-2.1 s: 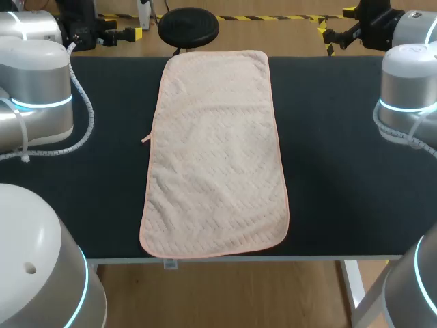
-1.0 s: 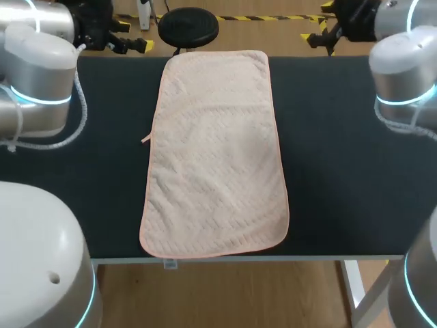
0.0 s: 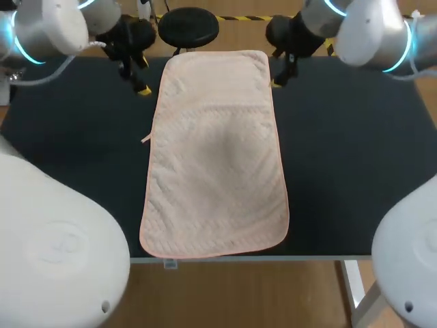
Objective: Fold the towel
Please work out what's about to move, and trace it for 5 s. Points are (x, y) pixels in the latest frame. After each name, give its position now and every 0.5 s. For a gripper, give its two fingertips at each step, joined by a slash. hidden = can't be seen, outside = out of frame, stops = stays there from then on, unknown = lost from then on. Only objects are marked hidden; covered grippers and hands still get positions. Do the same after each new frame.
pink towel: (215, 156) (215, 156) (215, 156) (215, 156) (215, 156) (215, 156) (215, 156) (215, 156) (215, 152) (216, 137) (216, 79)
robot's left gripper: (146, 67)/(150, 90) (156, 82)/(151, 103) (162, 93)/(159, 113) (166, 100)/(164, 120) (167, 107)/(165, 127) (169, 112)/(168, 132) (170, 114)/(168, 135) (169, 117)/(168, 132) (171, 119)/(171, 120) (169, 82)/(170, 82) (157, 8)/(157, 8)
robot's right gripper: (271, 85)/(273, 59) (268, 105)/(266, 81) (265, 117)/(263, 92) (269, 124)/(266, 100) (271, 127)/(269, 104) (270, 132)/(267, 110) (267, 135)/(265, 113) (267, 128)/(266, 120) (266, 119)/(266, 118) (270, 84)/(270, 83) (278, 14)/(279, 14)

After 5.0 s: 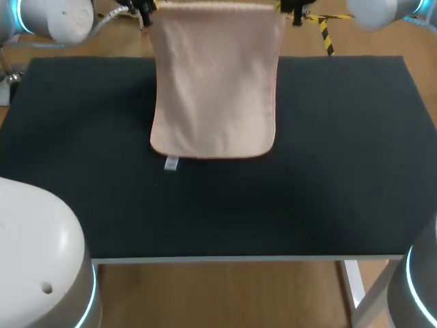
pink towel: (216, 79) (216, 36) (217, 25) (218, 58) (219, 87) (218, 101) stops
robot's left gripper: (157, 8)/(157, 8) outside outside (159, 17)/(159, 17) (161, 64)/(161, 64) (164, 73)/(164, 74) (167, 70)/(167, 70) (169, 66)/(169, 66) (163, 57)/(170, 69) (156, 48)/(162, 64) (146, 53)/(144, 72)
robot's right gripper: (278, 14)/(279, 14) outside outside (286, 19)/(286, 19) (285, 60)/(285, 59) (279, 75)/(279, 75) (275, 72)/(275, 71) (273, 69)/(273, 68) (271, 72)/(277, 56) (271, 76)/(280, 50) (269, 74)/(280, 49)

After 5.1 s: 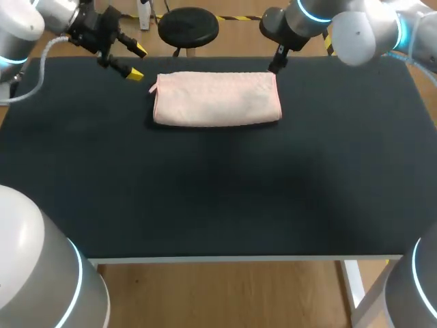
robot's right gripper: (269, 72)/(280, 47) (275, 73)/(279, 46) (275, 73)/(279, 46) (265, 74)/(280, 52) (271, 72)/(291, 63) (269, 78)/(287, 83) (265, 81)/(277, 98) (262, 82)/(274, 98) (259, 84)/(272, 99) (256, 85)/(268, 100) (255, 88)/(265, 98)

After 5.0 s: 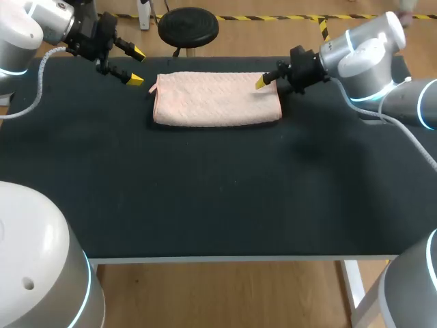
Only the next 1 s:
pink towel: (216, 99) (212, 97) (208, 94)
robot's right gripper: (255, 88)/(265, 98) (254, 92)/(254, 92) (230, 71)/(231, 72)

